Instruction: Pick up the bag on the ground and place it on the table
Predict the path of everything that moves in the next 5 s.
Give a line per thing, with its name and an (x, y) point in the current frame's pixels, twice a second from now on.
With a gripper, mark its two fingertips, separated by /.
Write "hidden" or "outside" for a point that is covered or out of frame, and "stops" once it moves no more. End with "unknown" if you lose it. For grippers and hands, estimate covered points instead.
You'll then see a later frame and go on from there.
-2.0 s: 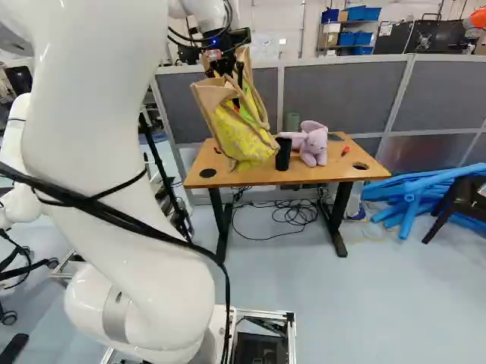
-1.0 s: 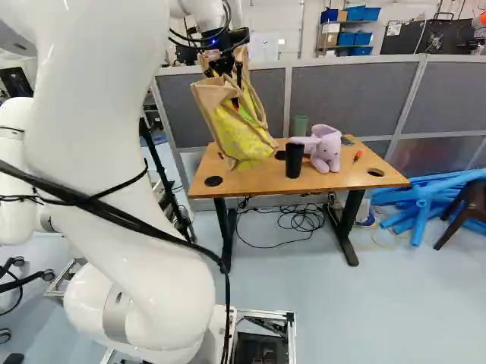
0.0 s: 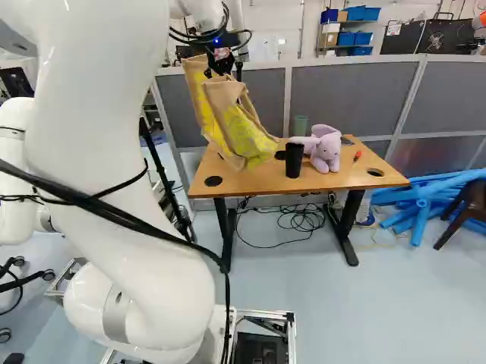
lemon-print tote bag: (230, 115) (225, 114) (220, 113) (217, 114) (216, 117) (216, 119) (216, 120) (219, 120) (226, 124) (233, 131) (236, 139)
robot gripper: (233, 112)/(236, 111) (233, 114)/(236, 113) (234, 116)/(236, 114) (236, 118)/(238, 115) (236, 119)/(237, 116) (235, 118)/(237, 115) (236, 118)/(237, 115) (238, 117)/(239, 114) (242, 121)/(244, 118) (247, 128)/(248, 125) (249, 136)/(250, 133)

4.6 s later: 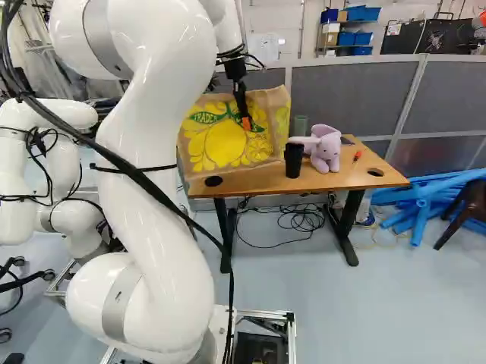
lemon-print tote bag: (234, 133) (236, 140) (239, 147) (239, 150) stops
robot gripper: (248, 130)/(249, 127) (249, 137)/(250, 134) (250, 144)/(251, 141) (250, 148)/(251, 144) (250, 151)/(251, 147) (249, 151)/(252, 141) (247, 145)/(253, 131) (247, 137)/(253, 124) (246, 129)/(253, 117) (246, 123)/(252, 111) (246, 123)/(252, 111)

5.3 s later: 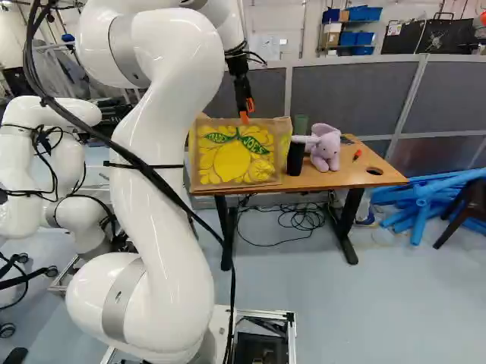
lemon-print tote bag: (239, 152) (240, 151) (241, 149) (239, 147) (237, 144) (232, 141) stops
robot gripper: (246, 123)/(252, 111) (246, 123)/(252, 111) (246, 123)/(252, 111) (246, 123)/(252, 111) (246, 123)/(252, 111) (246, 123)/(252, 111) (246, 123)/(252, 111) (244, 126)/(252, 113) (242, 130)/(253, 114) (240, 133)/(253, 115) (236, 139)/(252, 119)

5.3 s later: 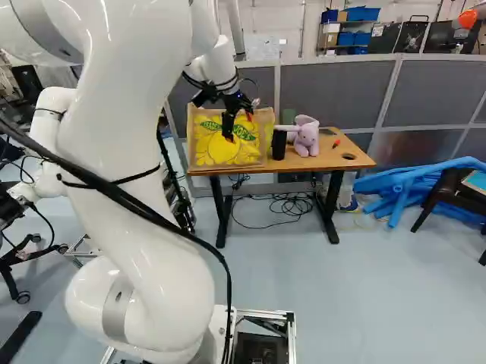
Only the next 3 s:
robot gripper: (232, 143)/(251, 121) (225, 152)/(250, 129) (216, 160)/(248, 139) (207, 171)/(246, 151) (200, 183)/(243, 163) (195, 194)/(241, 174) (192, 201)/(239, 180)

